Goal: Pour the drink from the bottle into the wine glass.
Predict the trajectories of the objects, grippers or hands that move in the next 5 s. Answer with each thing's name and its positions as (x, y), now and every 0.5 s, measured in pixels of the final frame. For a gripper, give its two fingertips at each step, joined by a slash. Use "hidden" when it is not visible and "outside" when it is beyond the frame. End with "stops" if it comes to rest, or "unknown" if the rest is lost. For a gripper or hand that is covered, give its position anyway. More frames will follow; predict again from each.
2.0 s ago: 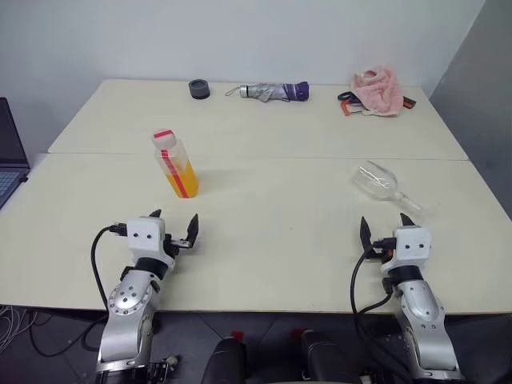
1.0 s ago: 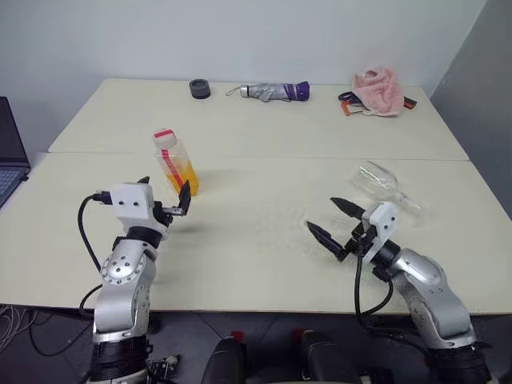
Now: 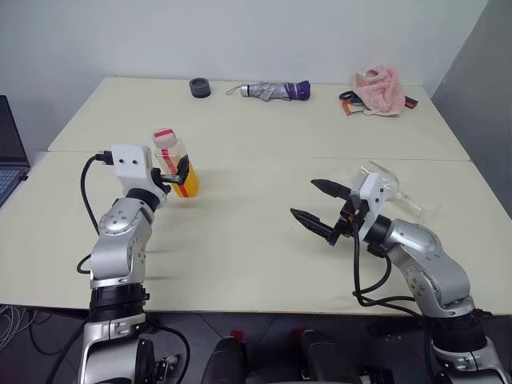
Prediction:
clear bottle of orange drink: (177, 166) (177, 166) (177, 166) (177, 165) (182, 166) (203, 177) (263, 202) (289, 211) stops
white bottle cap with red stripe: (165, 138) (165, 138) (165, 138) (166, 138) (172, 139) (195, 151) (262, 177) (292, 188) stops
left gripper: (146, 152)/(187, 154) (151, 144)/(191, 147) (153, 141)/(192, 143) (156, 143)/(193, 145) (164, 145)/(192, 147) (191, 155)/(217, 162) (268, 183)/(280, 198) (301, 194)/(307, 213) stops
right gripper: (290, 209)/(310, 181) (283, 209)/(302, 179) (278, 210)/(294, 176) (276, 211)/(291, 175) (276, 211)/(291, 176) (284, 207)/(301, 174) (295, 203)/(316, 169) (286, 200)/(309, 168) (276, 195)/(293, 172) (278, 196)/(291, 174) (272, 190)/(302, 166)

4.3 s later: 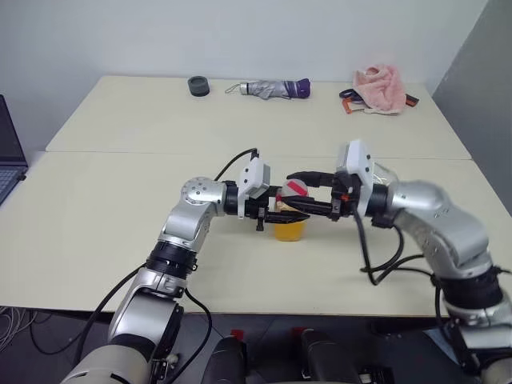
clear bottle of orange drink: (291, 212) (290, 210) (290, 209) (291, 209) (292, 207) (295, 202) (293, 198) stops
white bottle cap with red stripe: (294, 190) (294, 188) (295, 187) (296, 185) (298, 184) (301, 180) (299, 174) stops
left gripper: (304, 195)/(310, 216) (304, 194)/(309, 214) (304, 192)/(309, 212) (304, 191)/(310, 211) (306, 190)/(311, 211) (308, 186)/(313, 207) (306, 182)/(312, 202) stops
right gripper: (280, 198)/(286, 177) (274, 192)/(297, 169) (270, 186)/(303, 165) (271, 180)/(298, 166) (279, 188)/(294, 168) (282, 193)/(302, 166) (274, 171)/(312, 154) (276, 174)/(300, 159) (278, 184)/(293, 162) (277, 191)/(297, 157) (275, 180)/(307, 148)

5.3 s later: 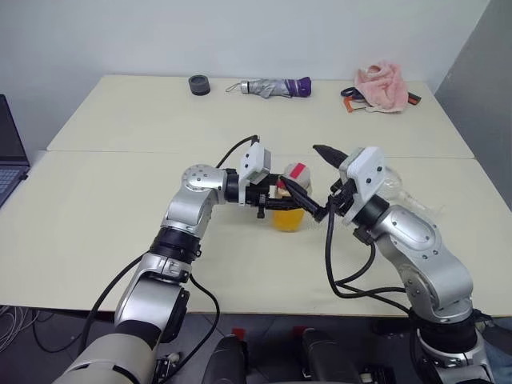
right gripper: (280, 176)/(313, 146) (284, 178)/(316, 148) (287, 182)/(319, 150) (297, 182)/(328, 151) (301, 181)/(332, 150) (300, 182)/(331, 152) (304, 192)/(332, 160) (306, 195)/(330, 163) (288, 186)/(309, 155) (276, 182)/(294, 155) (277, 171)/(288, 153)

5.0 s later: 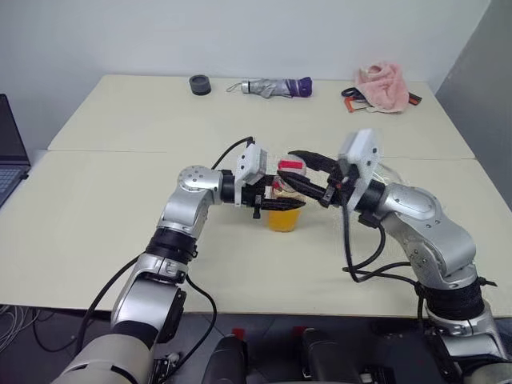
clear bottle of orange drink: (286, 200) (281, 202) (265, 187) (196, 159) (164, 154) stops
white bottle cap with red stripe: (292, 168) (373, 214) (369, 236) hidden hidden hidden hidden hidden (371, 237) (371, 236) (370, 231)
left gripper: (299, 182)/(306, 203) (293, 184)/(300, 205) (271, 167)/(283, 185) (185, 140)/(210, 146) (149, 134)/(175, 137) (145, 154)/(185, 156) (132, 180)/(170, 184) (210, 180)/(239, 197) (272, 188)/(291, 220) (288, 189)/(302, 224) (291, 189)/(306, 224)
right gripper: (277, 171)/(288, 153) (359, 212)/(374, 203) (353, 208)/(382, 193) (256, 204)/(275, 170) (232, 188)/(253, 158) (241, 195)/(262, 165) (265, 213)/(286, 182) (328, 202)/(357, 173) (377, 204)/(409, 174) (390, 215)/(423, 185) (393, 210)/(416, 180)

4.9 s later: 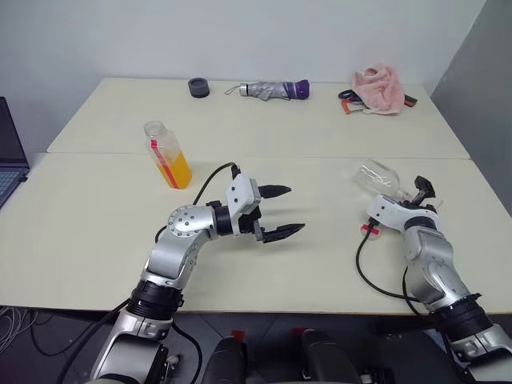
clear wine glass: (392, 189) (392, 188) (390, 166) (297, 147) (291, 161) (287, 171) (273, 174) (259, 174) (266, 174) stops
left gripper: (291, 189)/(306, 224) (291, 190)/(306, 225) (276, 188)/(293, 220) (244, 186)/(264, 210) (235, 186)/(254, 211) (222, 185)/(242, 209) (210, 183)/(230, 208) (208, 181)/(227, 206) (210, 170)/(231, 198) (212, 166)/(233, 194) (211, 164)/(234, 192)
right gripper: (391, 213)/(418, 178) (400, 199)/(408, 188) (394, 181)/(401, 173) (290, 163)/(300, 162) (285, 175)/(295, 174) (280, 185)/(291, 184) (264, 187)/(275, 186) (253, 187)/(265, 186) (246, 196)/(275, 185) (248, 199)/(277, 183) (261, 204)/(286, 187)

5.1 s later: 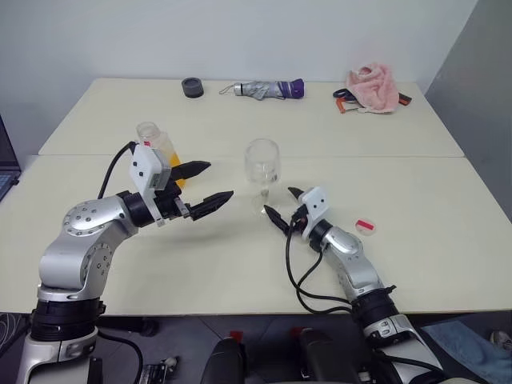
clear bottle of orange drink: (166, 155) (166, 155) (166, 155) (166, 155) (166, 155) (170, 153) (193, 143) (215, 134) (229, 124) (231, 119) (234, 114)
left gripper: (211, 164)/(234, 191) (203, 152)/(229, 178) (181, 194)/(208, 212) (142, 191)/(175, 198) (145, 172)/(178, 180) (153, 154)/(184, 165) (176, 142)/(204, 155) (199, 130)/(224, 145) (216, 121)/(235, 131) (223, 122)/(234, 116) (231, 124)/(234, 101)
right gripper: (264, 205)/(288, 188) (274, 207)/(299, 190) (281, 234)/(301, 207) (277, 254)/(293, 218) (277, 253)/(293, 217) (275, 246)/(293, 210) (276, 229)/(297, 194) (277, 212)/(301, 179) (276, 200)/(303, 168) (274, 195)/(302, 165) (272, 190)/(301, 162)

